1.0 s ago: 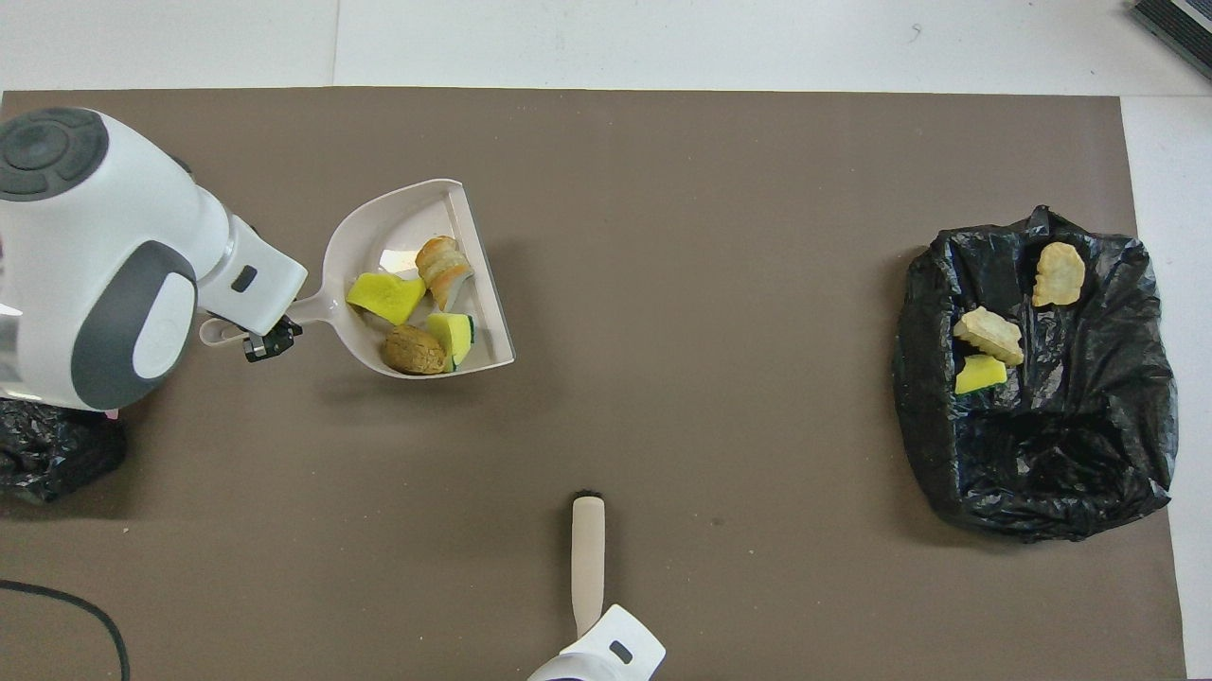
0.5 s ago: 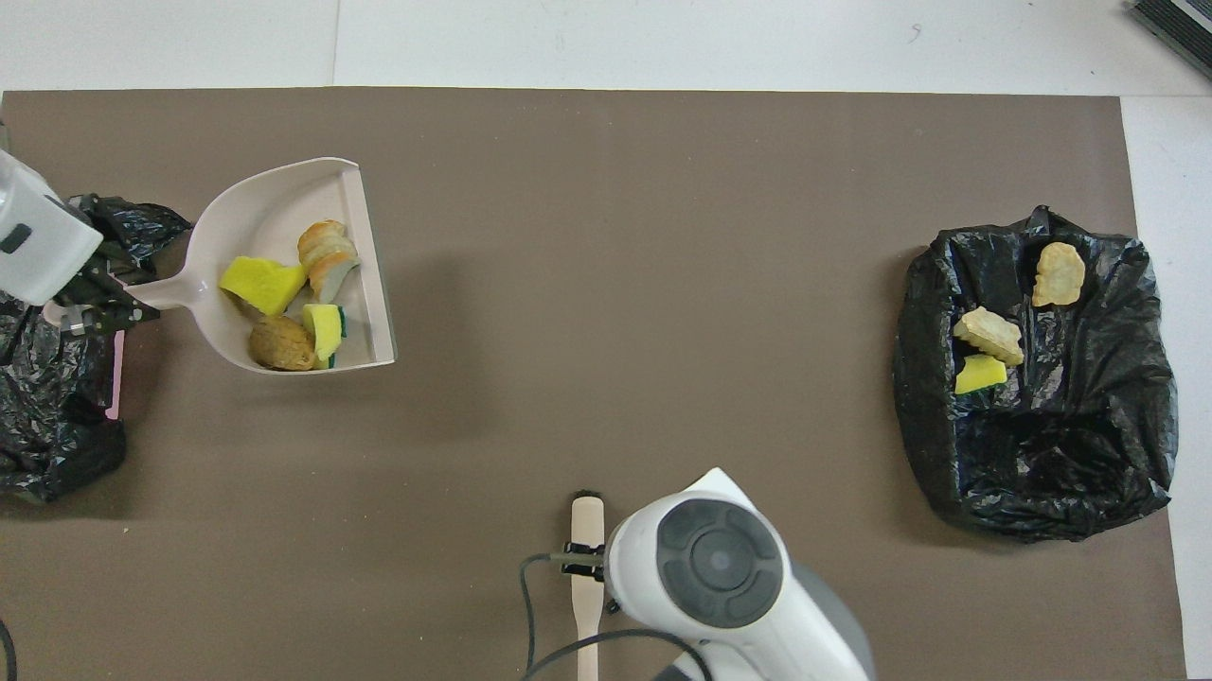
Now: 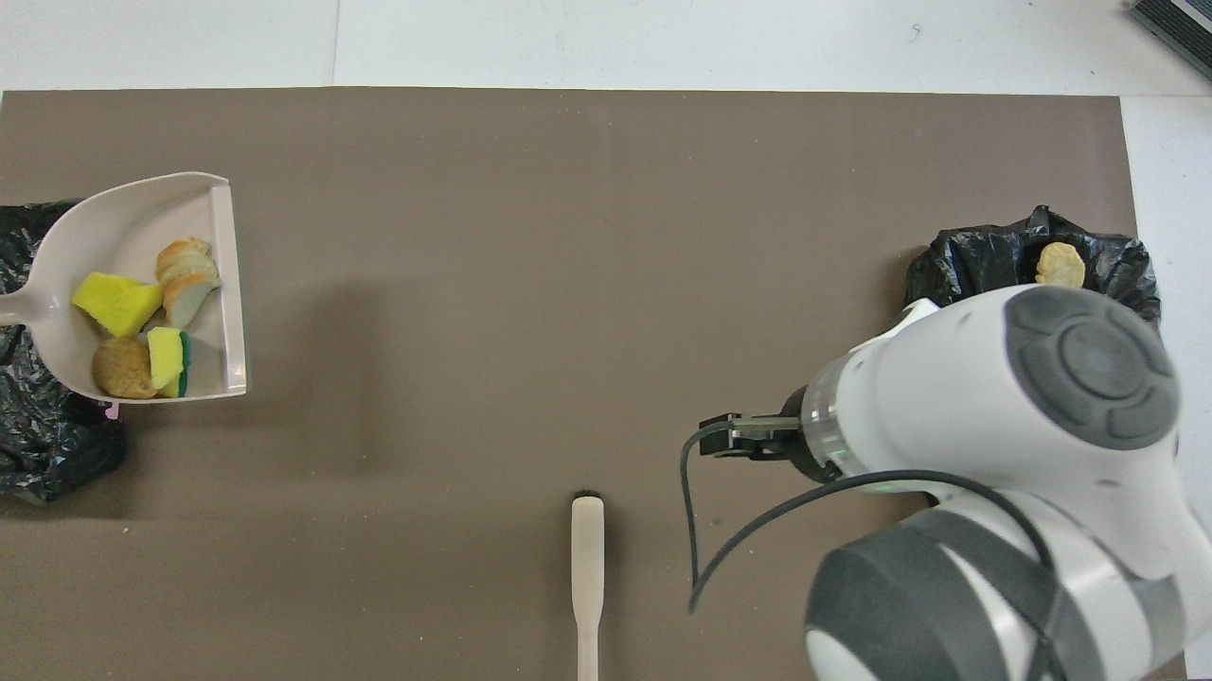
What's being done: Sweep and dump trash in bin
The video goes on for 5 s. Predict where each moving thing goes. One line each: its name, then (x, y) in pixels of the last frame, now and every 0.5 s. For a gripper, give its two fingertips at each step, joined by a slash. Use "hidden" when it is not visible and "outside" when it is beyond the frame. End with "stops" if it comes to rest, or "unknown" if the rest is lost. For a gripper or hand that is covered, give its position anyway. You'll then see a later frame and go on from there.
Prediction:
beige dustpan: (133, 289) (17, 312) (2, 312) hidden hidden hidden hidden hidden (99, 235) (232, 241) (336, 262)
yellow sponge piece: (117, 301) (4, 318) hidden hidden (9, 358) (9, 356) (9, 356) (9, 356) (9, 356) (9, 356) hidden
yellow and green sponge piece: (169, 359) (20, 389) hidden hidden hidden hidden hidden hidden hidden hidden hidden
bread piece: (186, 278) (39, 304) hidden hidden (51, 308) (51, 308) (51, 308) (51, 308) (51, 308) (51, 308) hidden
round brown food piece: (125, 369) hidden hidden hidden (2, 435) (3, 433) (4, 431) (4, 431) (4, 431) (4, 431) hidden
robot's left gripper: outside outside outside outside outside outside outside outside outside (122, 319)/(104, 292) (252, 356)/(228, 338)
robot's right gripper: (818, 446)/(725, 443) (978, 384)/(871, 372) (1013, 358)/(905, 341) (1041, 354)/(932, 334) (1099, 361)/(988, 333) (1113, 353)/(1001, 326) (1122, 349)/(1011, 322) (1129, 343)/(1017, 327) stops

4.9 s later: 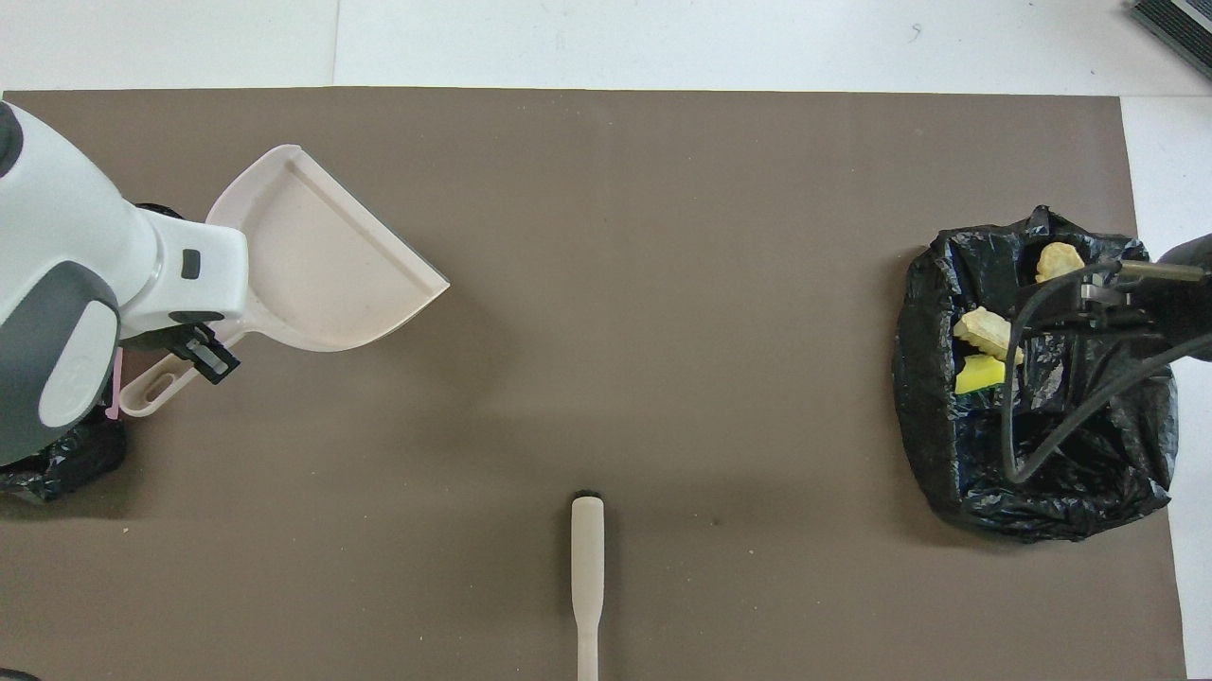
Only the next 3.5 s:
beige dustpan: (309, 263) (415, 261) (513, 285) (558, 300) (577, 310) stops
robot's left gripper: (215, 356)/(192, 336) (353, 362)/(328, 350) (494, 377)/(470, 371) (579, 395)/(551, 392) (500, 320)/(425, 324) (354, 271)/(273, 273) (230, 292)/(135, 286) (203, 303)/(101, 295)

